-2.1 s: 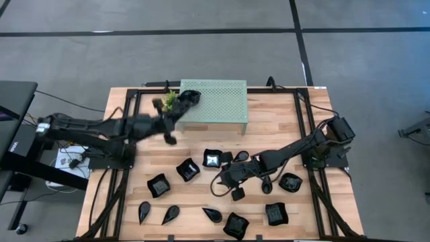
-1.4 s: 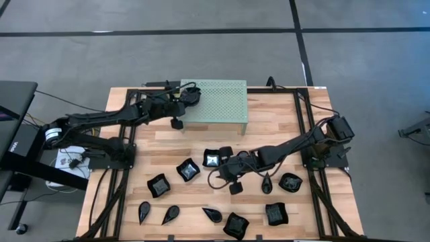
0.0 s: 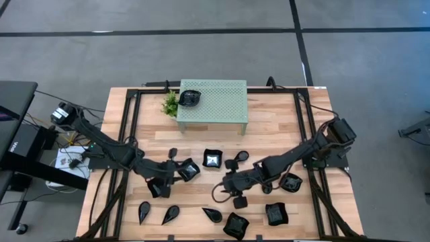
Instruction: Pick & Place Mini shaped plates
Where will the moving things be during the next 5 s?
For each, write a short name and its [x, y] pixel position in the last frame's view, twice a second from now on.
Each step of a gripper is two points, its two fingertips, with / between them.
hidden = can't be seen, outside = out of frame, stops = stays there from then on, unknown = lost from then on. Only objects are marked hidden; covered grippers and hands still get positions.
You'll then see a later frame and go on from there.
black square mini plate: [212, 159] [212, 159] [212, 159] [212, 159] [212, 159] [211, 141] [210, 123] [210, 97] [212, 98] [212, 100] [211, 112]
robot's left gripper: [191, 173]/[190, 177] [193, 165]/[193, 169] [193, 168]/[193, 172] stops
robot's right gripper: [221, 192]/[220, 186] [223, 196]/[222, 191] [221, 191]/[220, 185] [213, 176]/[214, 171] [212, 170]/[212, 165] [212, 168]/[212, 168] [210, 143]/[210, 143] [208, 107]/[208, 107] [211, 106]/[211, 106] [211, 111]/[211, 106] [206, 150]/[204, 143]

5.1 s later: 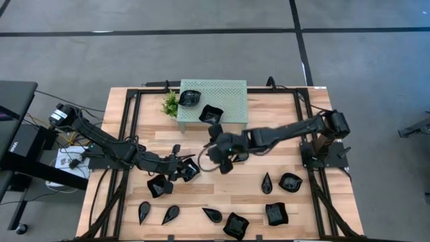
black square mini plate: [211, 114] [211, 113] [211, 106] stops
black square mini plate: [188, 169] [188, 169] [188, 169] [188, 169] [188, 169] [188, 169] [192, 165] [198, 157] [204, 149] [207, 134] [209, 116]
robot's left gripper: [194, 171]/[193, 175] [195, 171]/[194, 175] [195, 171]/[194, 175] [195, 171]/[194, 175] [195, 171]/[194, 175] [195, 156]/[195, 161] stops
robot's right gripper: [206, 154]/[204, 147] [208, 137]/[207, 133] [210, 115]/[210, 115] [204, 122]/[204, 122] [206, 173]/[205, 171] [192, 185]/[191, 179] [192, 181]/[190, 177] [196, 175]/[196, 174] [210, 164]/[210, 164] [220, 118]/[220, 118] [216, 104]/[215, 104]

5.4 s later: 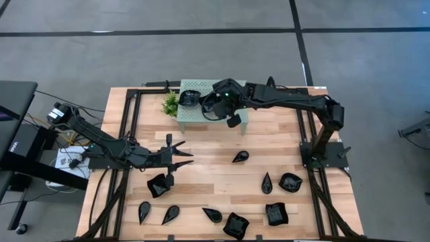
black square mini plate: [159, 186] [159, 186] [159, 186] [160, 184] [159, 183] [158, 181] [168, 180] [196, 149] [206, 108] [208, 101] [209, 102]
robot's left gripper: [194, 156]/[194, 161] [193, 157]/[194, 161] [190, 173]/[191, 177] [167, 193]/[168, 197] [163, 194]/[164, 198] [159, 188]/[160, 192] [169, 188]/[169, 188] [198, 160]/[198, 160] [207, 109]/[207, 109] [206, 105]/[206, 106] [208, 104]/[209, 106]
robot's right gripper: [215, 108]/[214, 105] [215, 133]/[214, 130] [224, 148]/[222, 145] [216, 154]/[215, 151] [216, 166]/[214, 162] [215, 165]/[214, 161] [218, 166]/[216, 162] [240, 163]/[239, 159] [241, 168]/[240, 164] stops

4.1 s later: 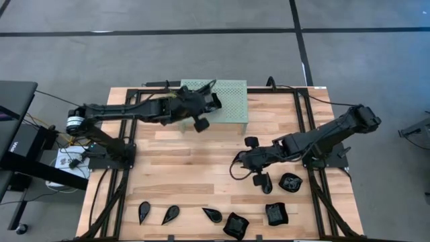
black square mini plate: [236, 226] [236, 226] [236, 226] [236, 226] [236, 226] [236, 226] [236, 226] [236, 226] [235, 225] [234, 223] [231, 212]
robot's left gripper: [206, 105]/[206, 105] [207, 105]/[207, 105] [208, 103]/[209, 106] [219, 124]/[219, 127] [213, 175]/[213, 179] [209, 177]/[209, 181] stops
robot's right gripper: [241, 168]/[240, 164] [241, 170]/[240, 166] [241, 170]/[240, 166] [241, 170]/[240, 166] [238, 173]/[237, 170] [237, 185]/[236, 181] [239, 219]/[238, 215] [248, 233]/[246, 229] [248, 234]/[246, 231] [246, 232]/[243, 228] [241, 226]/[240, 225]

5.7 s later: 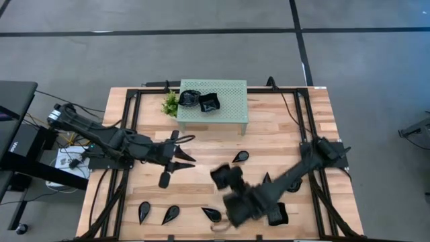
black square mini plate: [222, 176] [215, 110] [210, 99] stops
robot's left gripper: [196, 161]/[195, 166] [194, 162]/[193, 166] [194, 162]/[193, 166] [194, 162]/[193, 166] [194, 162]/[193, 166] [192, 166]/[191, 169] [194, 176]/[193, 180] [198, 177]/[197, 180] [200, 167]/[200, 170] [202, 161]/[202, 164] [203, 161]/[202, 164]
robot's right gripper: [231, 183]/[231, 183] [220, 118]/[220, 118] [216, 104]/[216, 104] [216, 106]/[215, 103] [224, 133]/[223, 129] [244, 168]/[244, 164] [268, 205]/[268, 201] [271, 228]/[272, 224] [275, 232]/[275, 228] stops

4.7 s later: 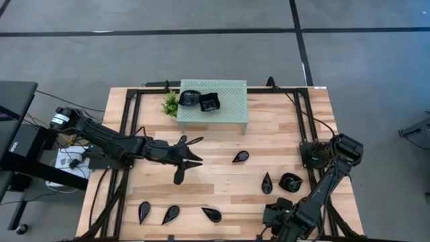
black square mini plate: [276, 214] [275, 215] [273, 217] [258, 213] [233, 185] [214, 130] [209, 104] stops
robot's left gripper: [203, 161]/[202, 164] [203, 160]/[203, 164] [203, 160]/[203, 164] [204, 160]/[203, 164] [199, 169]/[198, 173] [190, 166]/[190, 170] stops
robot's right gripper: [273, 229]/[274, 225] [274, 229]/[274, 225] [273, 227]/[273, 225] [259, 228]/[259, 228] [233, 201]/[233, 201] [210, 142]/[210, 142] [210, 105]/[210, 104] [208, 104]/[208, 103] [207, 111]/[207, 104] [205, 107]/[206, 101] [209, 106]/[209, 101]

